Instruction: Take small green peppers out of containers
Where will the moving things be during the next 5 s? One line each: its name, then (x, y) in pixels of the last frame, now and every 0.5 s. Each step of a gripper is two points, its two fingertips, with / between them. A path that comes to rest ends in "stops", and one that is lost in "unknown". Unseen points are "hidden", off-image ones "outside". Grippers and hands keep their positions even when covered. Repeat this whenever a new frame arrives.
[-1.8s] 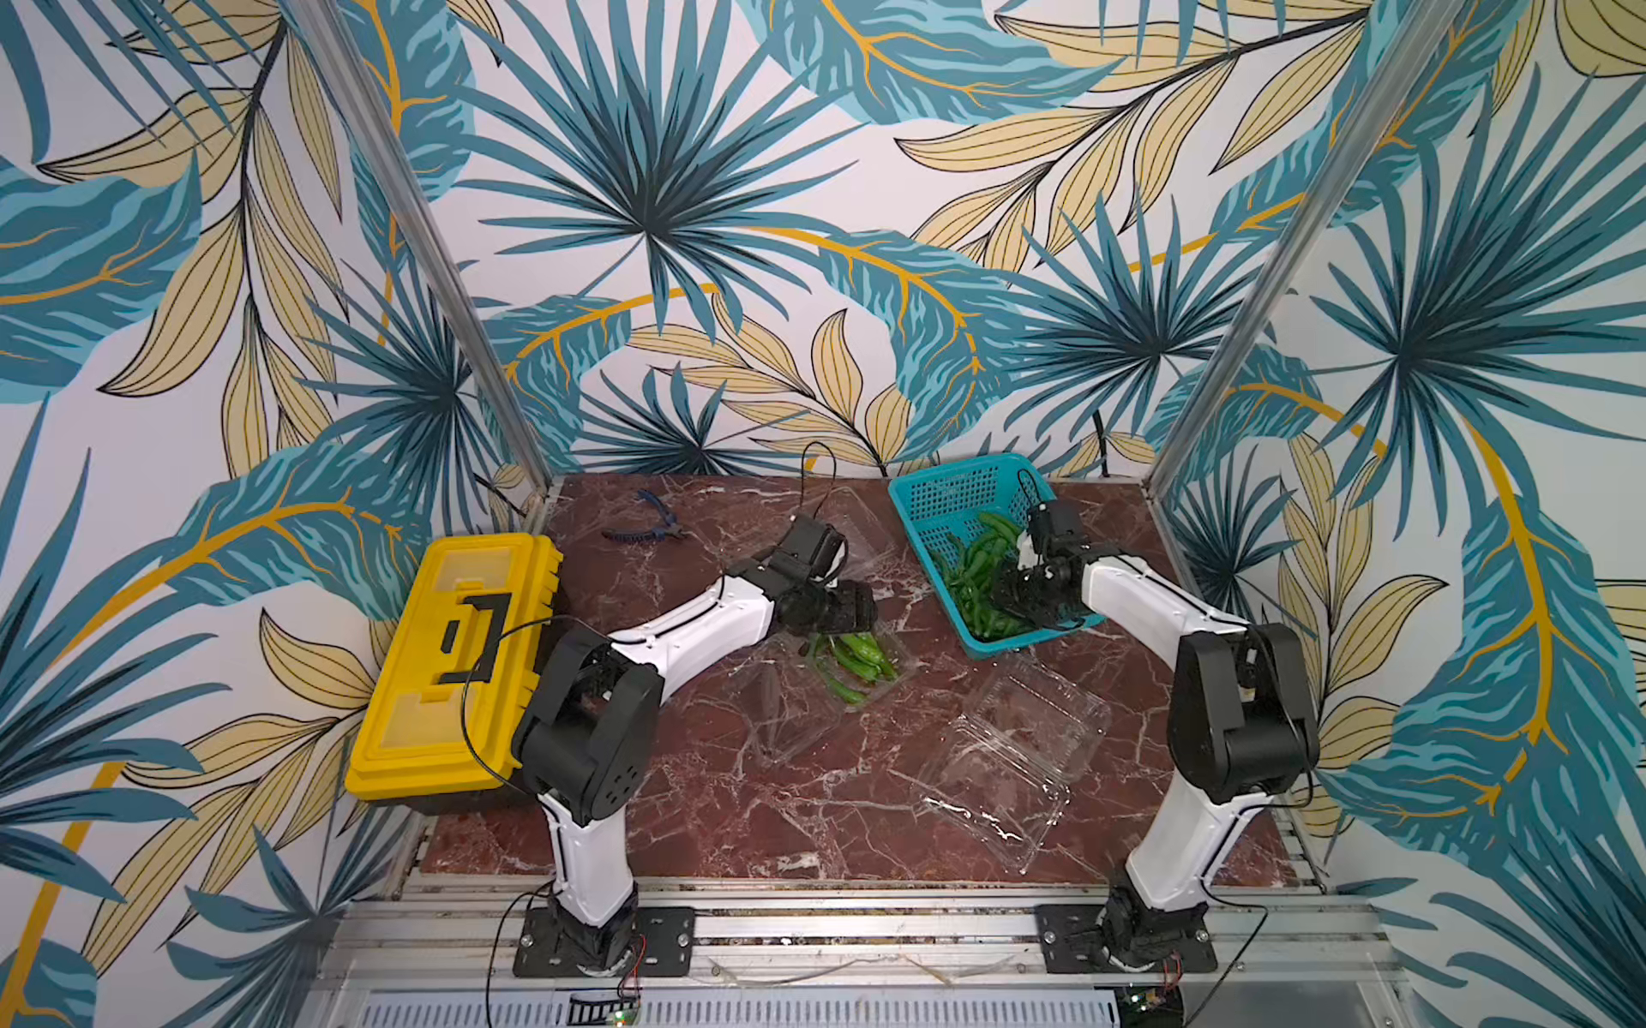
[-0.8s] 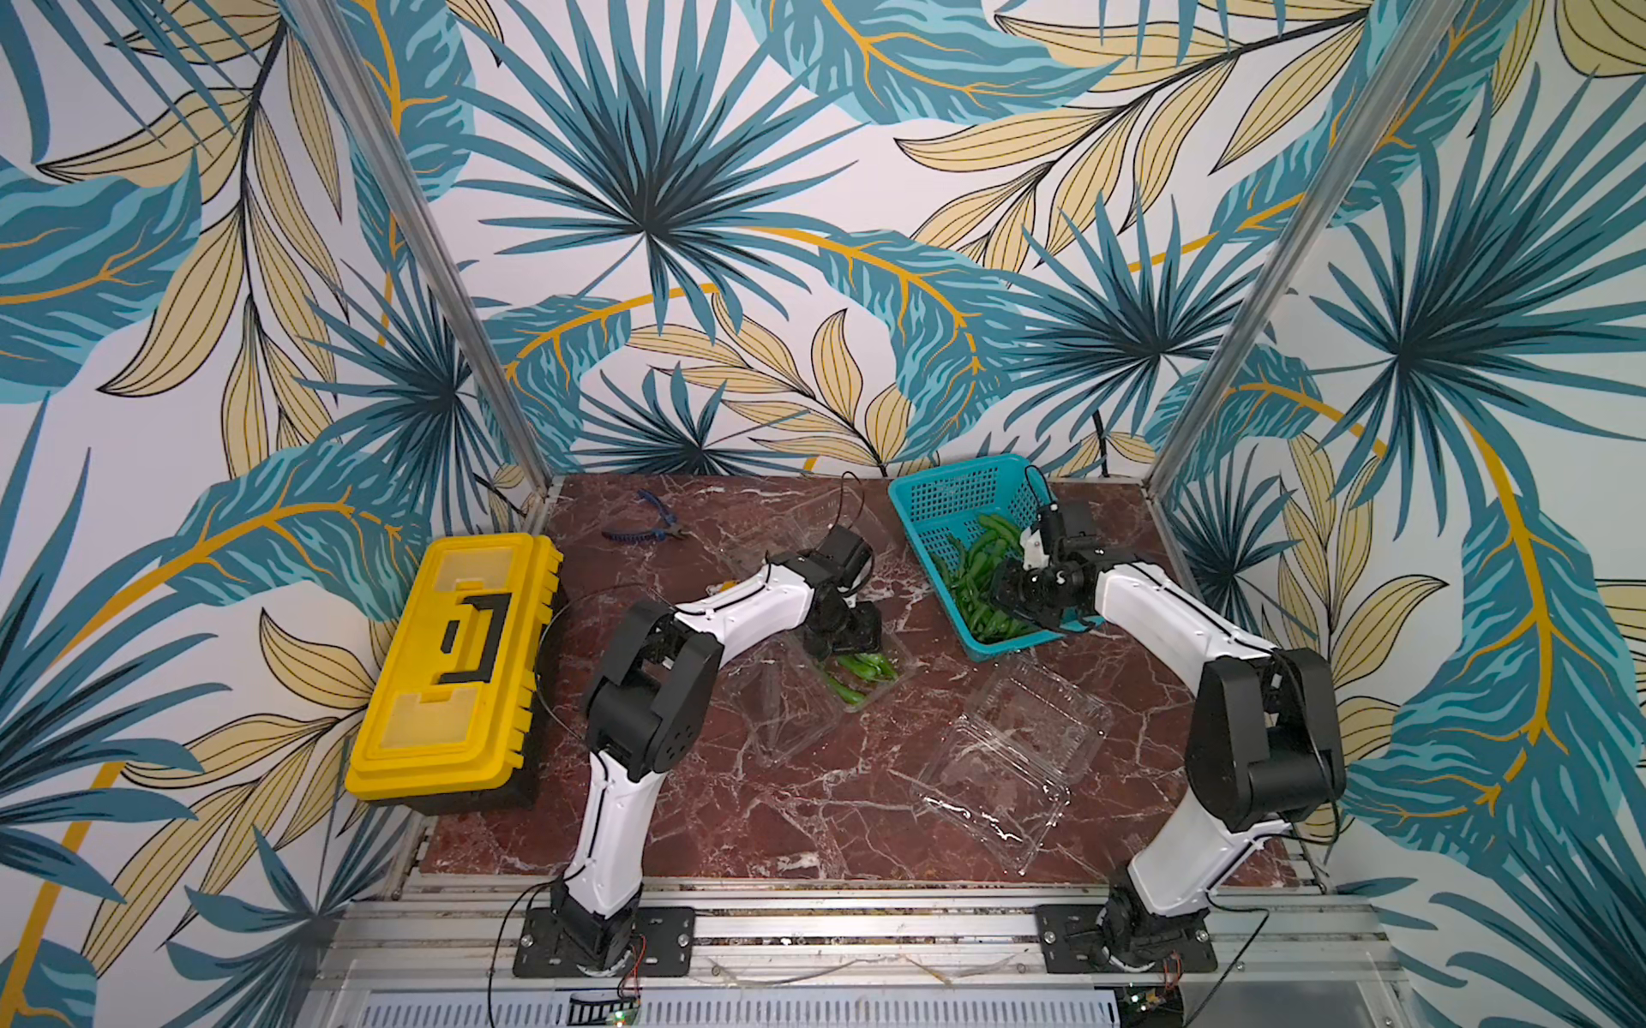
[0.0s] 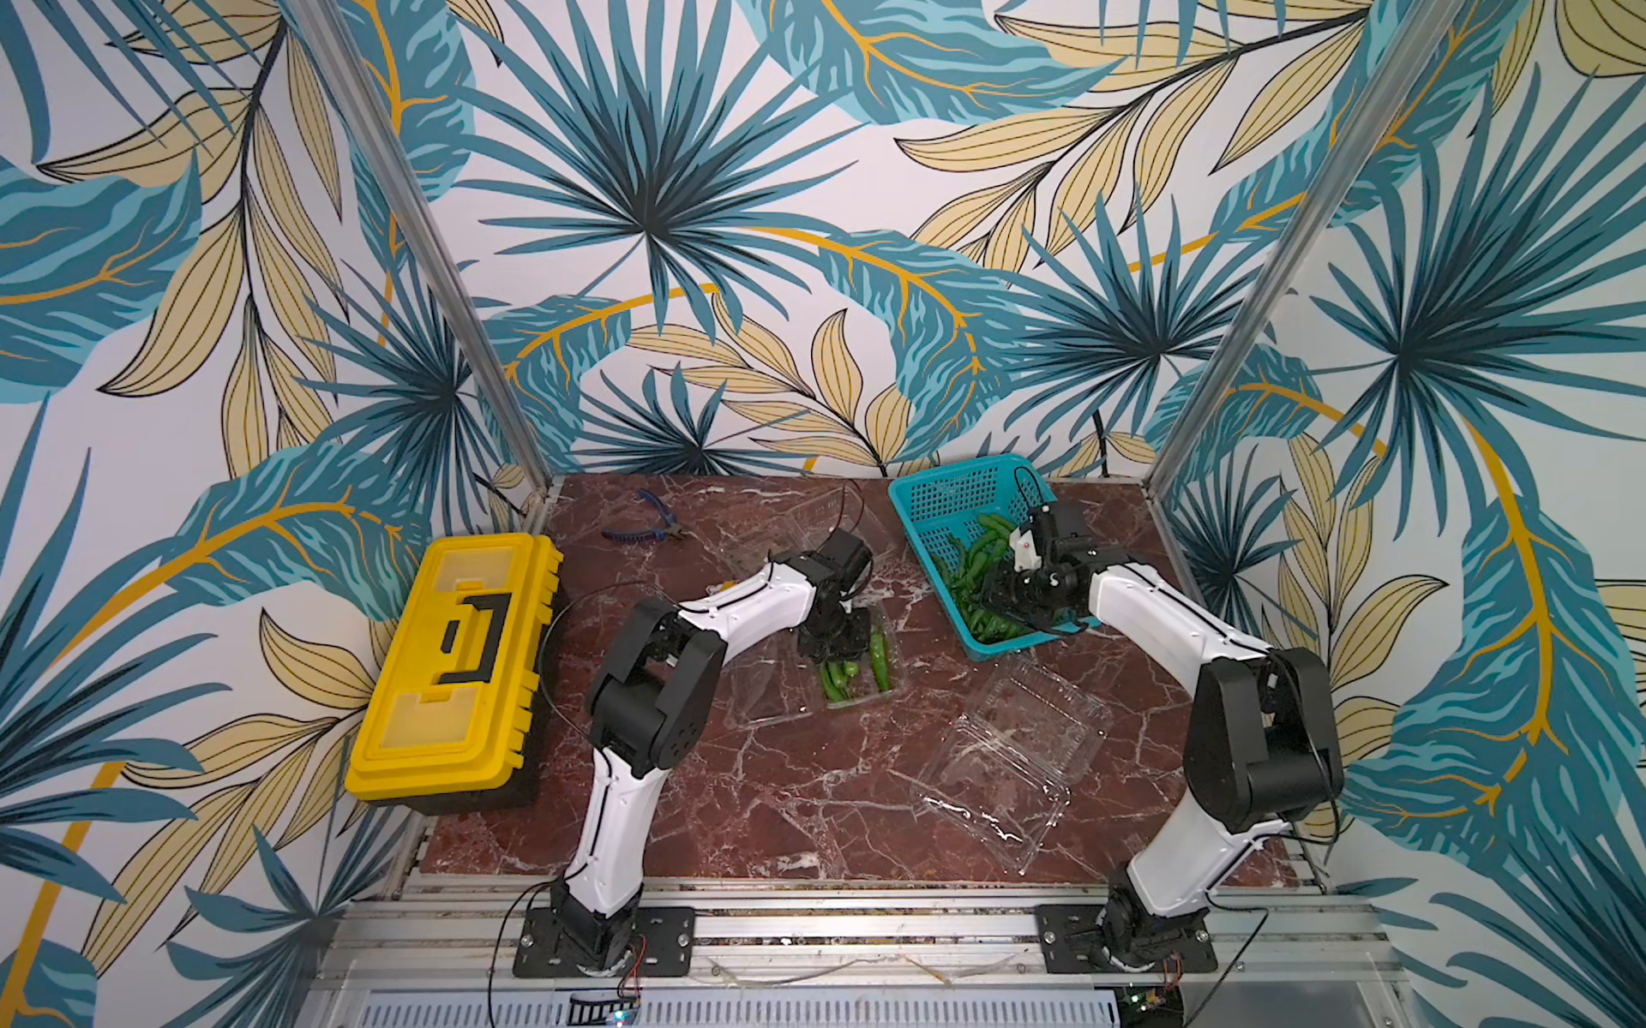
small green pepper: (841, 658) (841, 648) (860, 617) (958, 504) (985, 519) (998, 535) stops
small green pepper: (849, 671) (849, 669) (849, 667) (849, 663) (849, 663) (849, 663) (849, 663) (871, 642) (894, 620) (955, 602) (990, 601)
left gripper: (831, 660)/(851, 655) (832, 650)/(851, 645) (853, 625)/(871, 618) (950, 538)/(968, 523) (882, 545)/(898, 526) (791, 597)/(818, 581) (784, 612)/(815, 596) (795, 617)/(826, 603) (806, 622)/(837, 609) (833, 631)/(866, 619) (847, 644)/(881, 635)
right gripper: (985, 607)/(993, 589) (981, 607)/(988, 589) (980, 606)/(987, 587) (992, 602)/(1000, 581) (927, 623)/(928, 598) (856, 662)/(849, 636) (849, 668)/(836, 655) (870, 646)/(858, 634) (892, 623)/(881, 613) (954, 610)/(942, 598) (995, 613)/(977, 598)

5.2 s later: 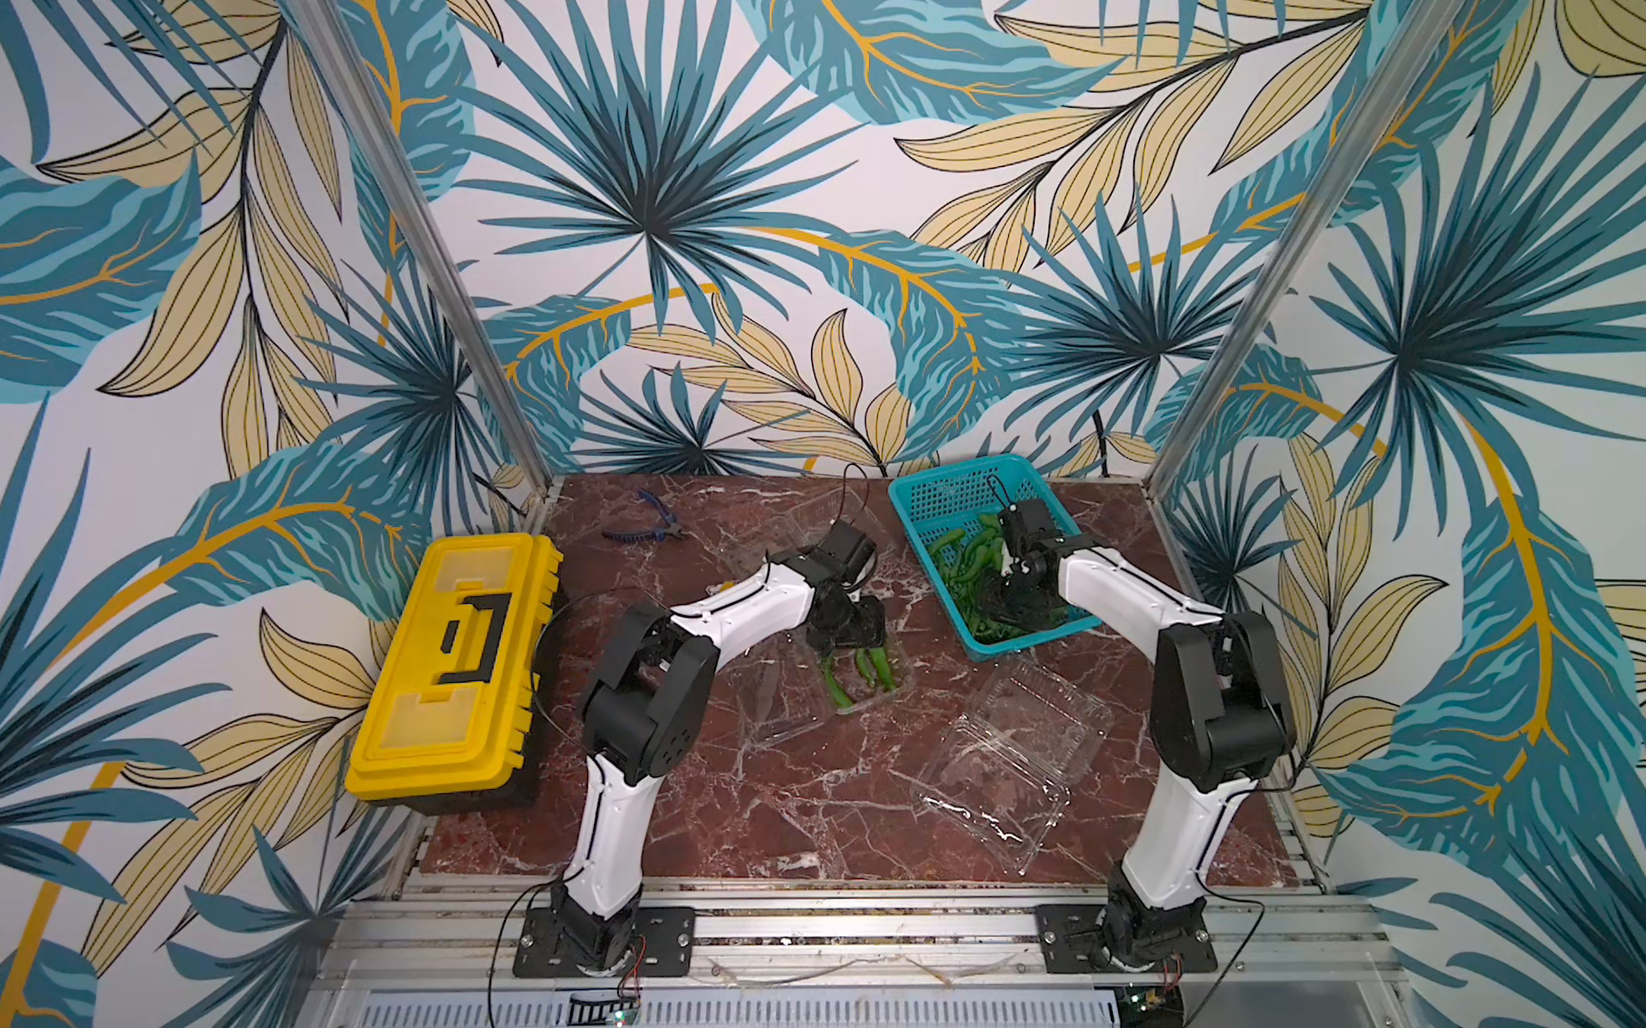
teal plastic basket: (998, 553) (998, 553) (998, 553) (981, 564) (967, 576) stops
clear plastic clamshell container: (823, 681) (823, 681) (823, 681) (809, 683) (782, 686) stops
small green pepper: (990, 535) (990, 535) (990, 535) (964, 548) (941, 560) stops
small green pepper: (990, 604) (990, 604) (990, 604) (973, 618) stops
small green pepper: (864, 660) (864, 660) (858, 660) (855, 615) (879, 584) (902, 593) (916, 599) stops
small green pepper: (880, 660) (880, 660) (880, 660) (862, 666) (828, 676) (828, 676) (828, 676) (824, 680) (864, 609) (898, 589) (919, 587)
small green pepper: (833, 671) (833, 676) (833, 676) (822, 675) (800, 673) stops
left gripper: (846, 650)/(880, 642) (838, 663)/(867, 655) (840, 661)/(861, 655) (845, 618)/(863, 614) (856, 597)/(877, 589) (832, 629)/(861, 623) (811, 673)/(844, 668) (810, 690)/(831, 685) (857, 615)/(876, 610) (890, 589)/(915, 583) (858, 594)/(887, 585)
right gripper: (998, 617)/(977, 601) (998, 619)/(977, 604) (988, 619)/(968, 604) (954, 627)/(935, 611) (937, 627)/(922, 609) (948, 625)/(932, 607) (954, 625)/(939, 607) (954, 625)/(939, 607) (956, 625)/(941, 607) (960, 630)/(945, 612) (928, 648)/(911, 631)

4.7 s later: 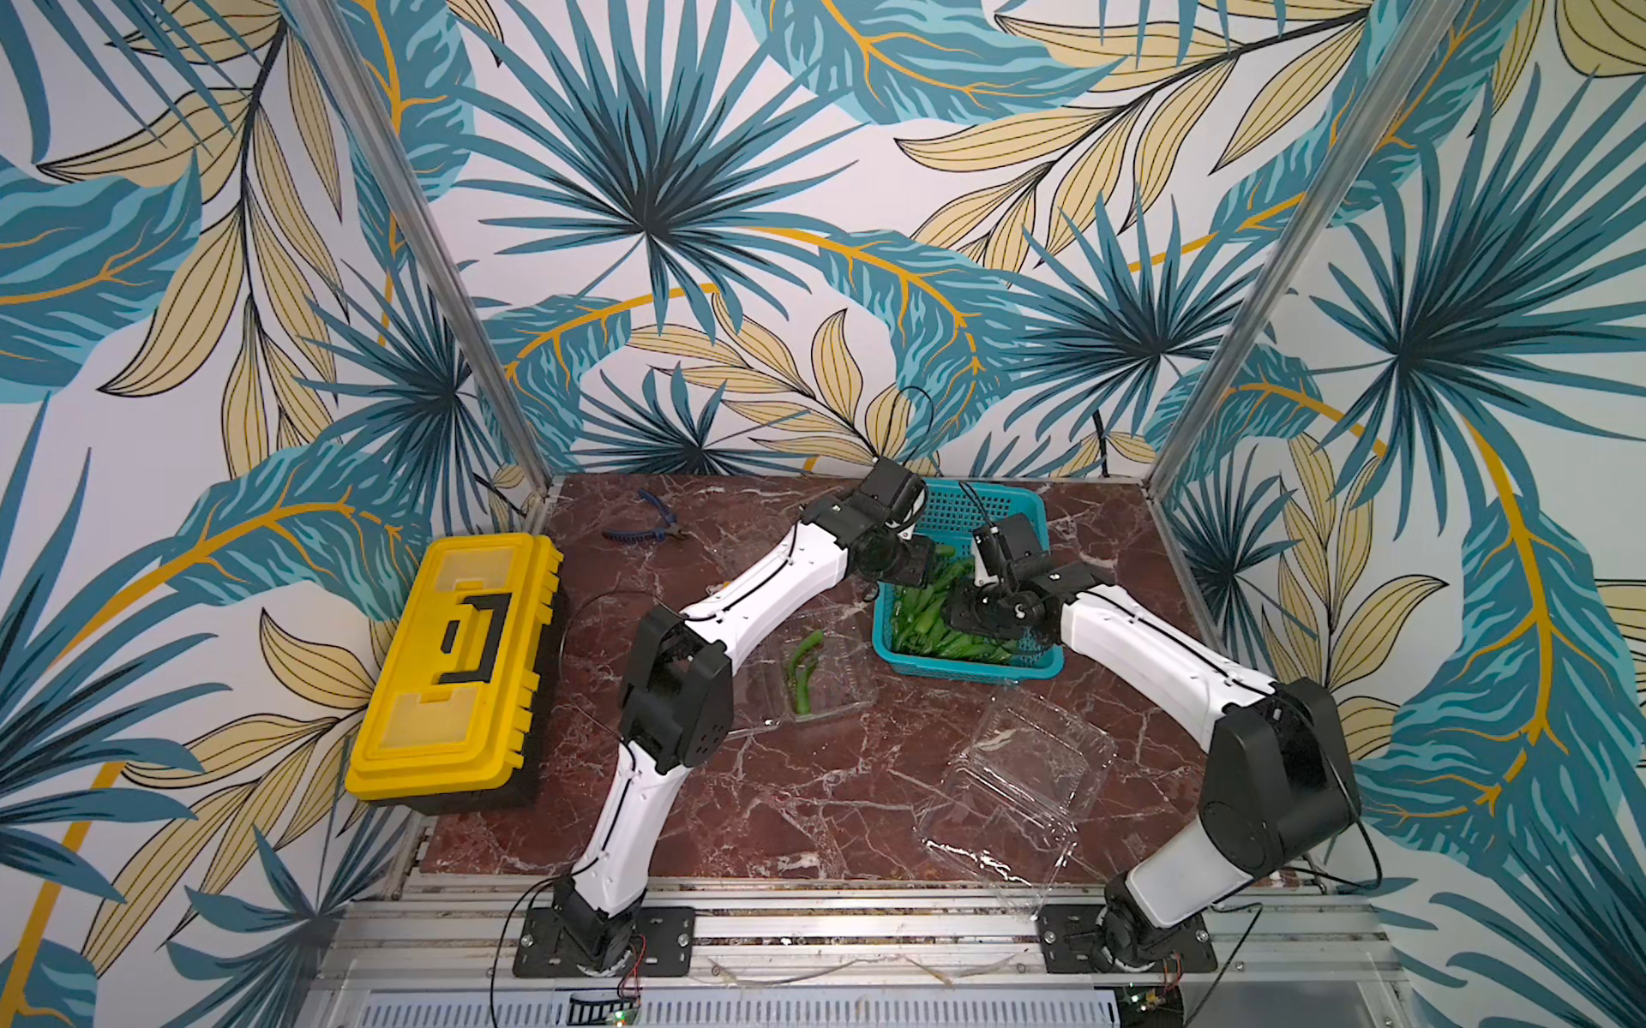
teal plastic basket: (967, 576) (969, 575) (971, 574) (991, 566) (1021, 554) (1052, 542) (1039, 545) (1008, 578) (970, 591) stops
small green pepper: (941, 560) (942, 559) (943, 558) (963, 550) (994, 537) (1026, 524) (1026, 522) (966, 556) (949, 558) stops
small green pepper: (959, 630) (966, 615) (972, 600) (988, 588) (1011, 579) (1034, 571) (1052, 581) (1006, 631) (970, 637) stops
small green pepper: (916, 599) (922, 591) (928, 584) (945, 574) (967, 563) (990, 553) (1013, 550) (960, 597) (926, 601) stops
small green pepper: (910, 589) (925, 586) (940, 584) (960, 577) (983, 568) (1006, 558) (1026, 558) (973, 605) (941, 612) stops
small green pepper: (800, 673) (802, 673) (804, 673) (804, 669) (803, 661) (802, 653) (802, 653) (798, 652) (800, 648) (817, 624) (834, 600)
left gripper: (900, 586)/(929, 578) (831, 600)/(860, 590) (761, 614)/(791, 602) (748, 623)/(781, 612) (774, 629)/(808, 621) (800, 635)/(836, 630) (792, 648)/(828, 645) (784, 656)/(819, 656) (792, 658)/(813, 658) (810, 633)/(830, 631) (828, 608)/(847, 605)
right gripper: (962, 632)/(946, 614) (905, 659)/(888, 642) (848, 686)/(829, 670) (860, 676)/(841, 660) (917, 641)/(900, 624) (975, 607)/(959, 589) (1060, 591)/(1047, 573) (977, 634)/(959, 619) (936, 642)/(918, 627) (952, 628)/(936, 612) (969, 613)/(954, 596)

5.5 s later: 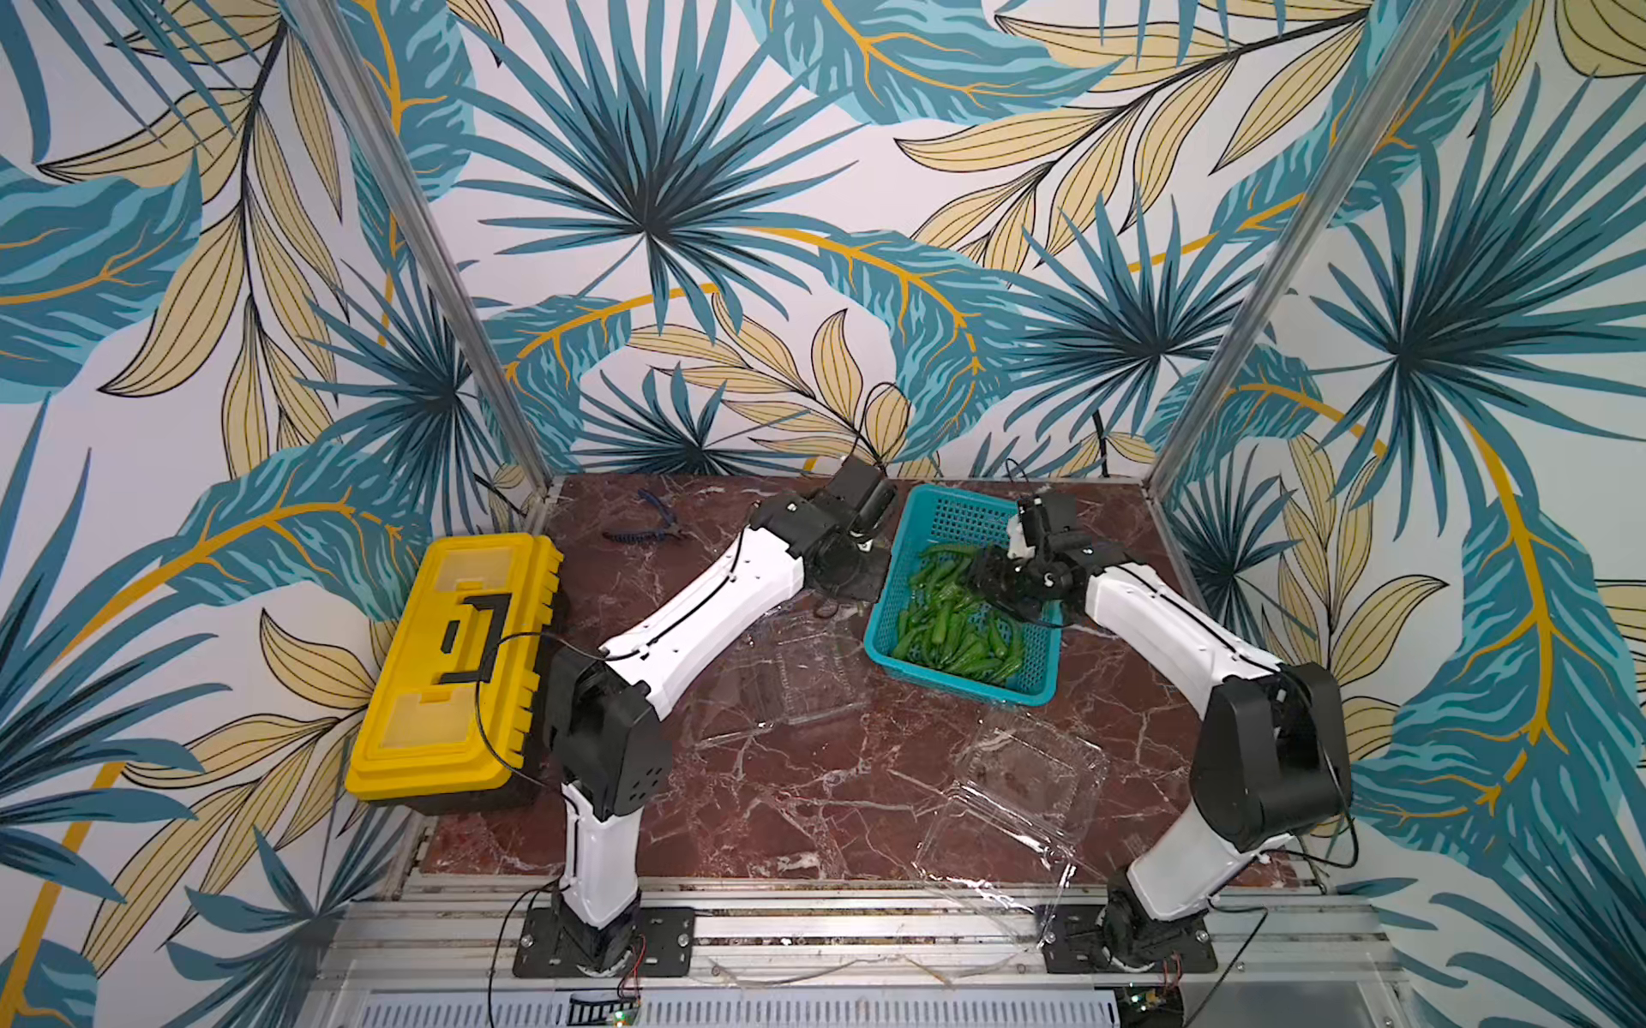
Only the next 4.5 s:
small green pepper: (851, 576) (896, 603) (913, 618) stops
left gripper: (846, 583)/(864, 578) (892, 599)/(918, 592) (781, 608)/(808, 603) (660, 626)/(689, 623) (654, 642)/(687, 640) (656, 648)/(695, 642) (660, 649)/(705, 641) (643, 646)/(688, 637) (620, 657)/(664, 648) (633, 678)/(676, 671)
right gripper: (985, 599)/(972, 581) (1070, 639)/(1053, 619) (1101, 660)/(1081, 639) (1089, 667)/(1065, 651) (1078, 668)/(1049, 655) stops

